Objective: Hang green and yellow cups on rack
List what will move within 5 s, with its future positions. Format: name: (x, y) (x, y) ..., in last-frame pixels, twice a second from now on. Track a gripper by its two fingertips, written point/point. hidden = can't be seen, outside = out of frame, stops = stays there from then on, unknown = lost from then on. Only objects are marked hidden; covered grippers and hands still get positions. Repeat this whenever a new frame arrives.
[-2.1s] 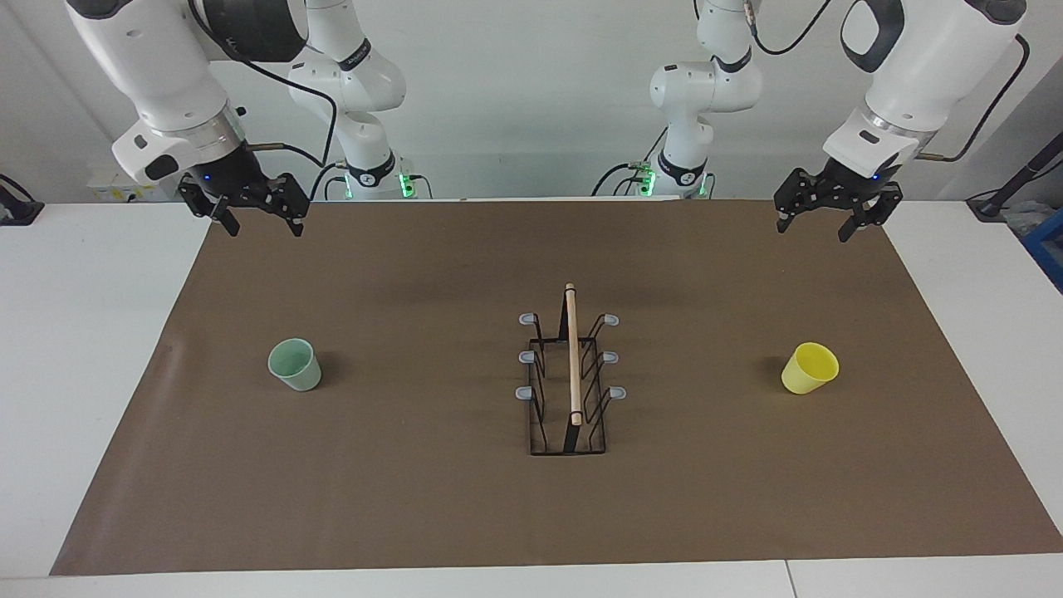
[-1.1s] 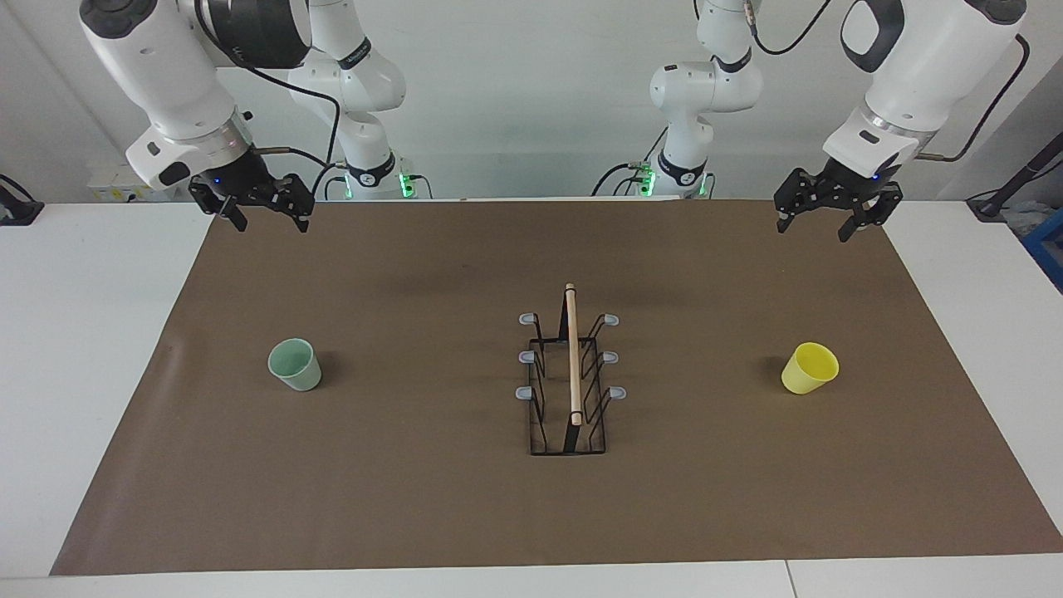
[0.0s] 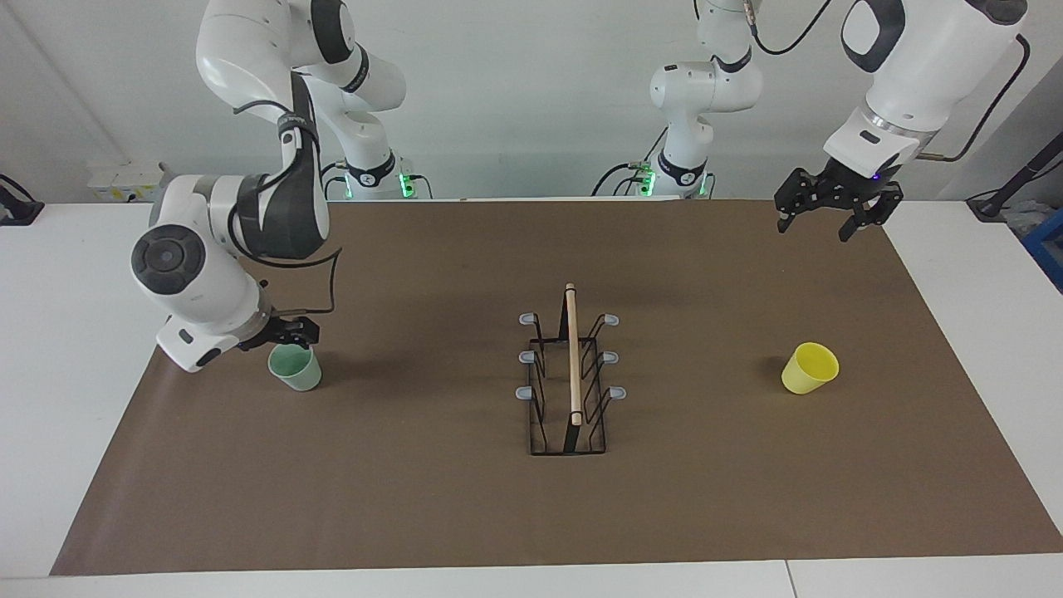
green cup: (294, 364) (294, 364) (294, 364) (294, 364) (292, 362) (289, 362) (328, 345) (370, 327) (411, 308) (430, 307) (449, 304)
robot's left gripper: (792, 227)/(850, 234) (814, 253)/(872, 258) (864, 321)/(914, 314) (870, 370)/(890, 341) (894, 400)/(891, 361) (886, 401)/(858, 361) (849, 393)/(819, 355) (829, 394)/(796, 357) (829, 400)/(794, 364) (809, 400)/(782, 369) (811, 395)/(786, 368)
robot's right gripper: (282, 391)/(334, 377) (302, 392)/(342, 362) (302, 382)/(328, 344) (288, 388)/(310, 349) (282, 391)/(299, 352) (282, 387)/(294, 358) (323, 369)/(341, 342) (340, 339)/(368, 313) (394, 330)/(422, 301) (435, 335)/(462, 302) (448, 330)/(475, 296)

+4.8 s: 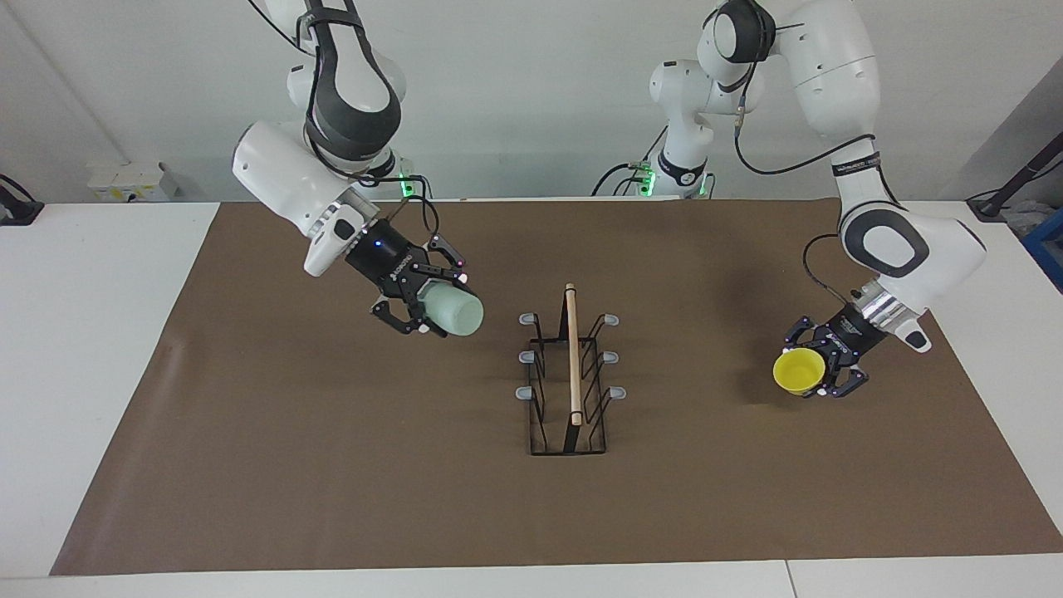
green cup: (450, 309) (448, 292) (480, 285) (503, 294) (522, 297) (535, 303) (540, 314) (530, 327) stops
yellow cup: (801, 370) (824, 369) (836, 380) (821, 379) (800, 372) (746, 346) (711, 332) (669, 312) (648, 304) (641, 300) (638, 300)
robot's left gripper: (805, 397)/(781, 370) (837, 398)/(807, 371) (850, 411)/(819, 385) (836, 411)/(808, 385) (809, 397)/(789, 372) (744, 370)/(746, 348) (686, 351)/(704, 331) (662, 333)/(685, 315) (645, 327)/(672, 313) (635, 318)/(662, 306) (634, 322)/(661, 309)
robot's right gripper: (446, 336)/(473, 301) (447, 319)/(475, 285) (486, 311)/(513, 278) (509, 323)/(535, 292) (527, 321)/(552, 291) (535, 331)/(558, 301) (536, 343)/(558, 315) (524, 348)/(555, 311) (493, 333)/(531, 301) (413, 338)/(454, 316) (343, 362)/(380, 344)

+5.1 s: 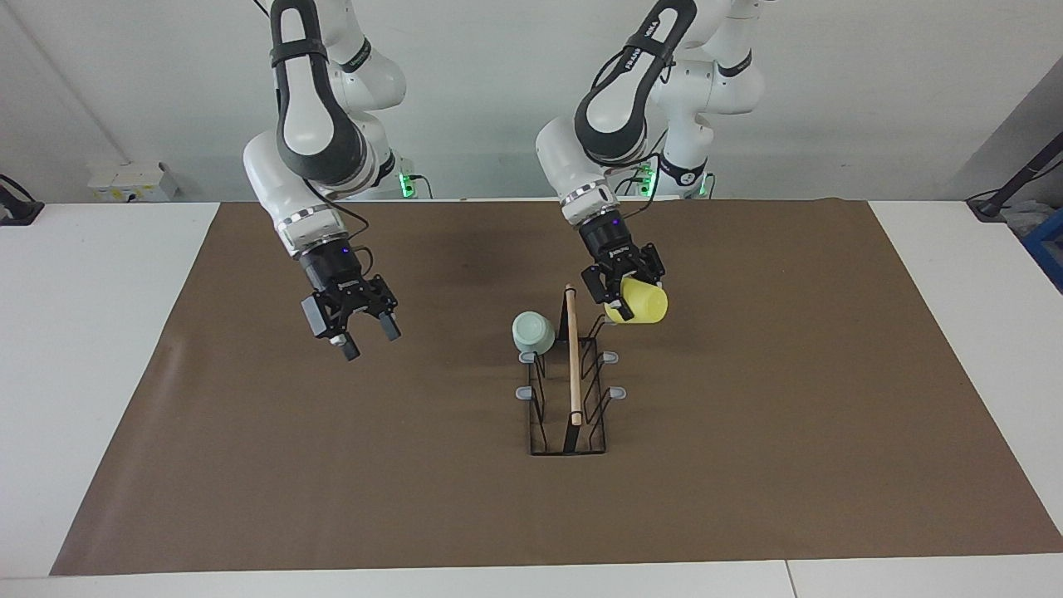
yellow cup: (636, 301) (615, 320) (605, 327) stops
robot's left gripper: (634, 327)/(660, 313) (615, 338)/(642, 324) (603, 334)/(640, 315) (591, 336)/(630, 316) (600, 340)/(639, 319) (620, 341)/(664, 320) (644, 318)/(695, 307) (707, 280)/(762, 284) (770, 238)/(829, 246) (790, 215)/(849, 221) (787, 219)/(844, 226)
robot's right gripper: (329, 366)/(365, 348) (282, 369)/(307, 340) (254, 353)/(285, 315) (283, 325)/(332, 296) (288, 274)/(347, 268) (255, 224)/(314, 232) (245, 223)/(302, 231) (220, 220)/(277, 228) (206, 215)/(263, 221) (214, 212)/(271, 218) (215, 212)/(272, 218)

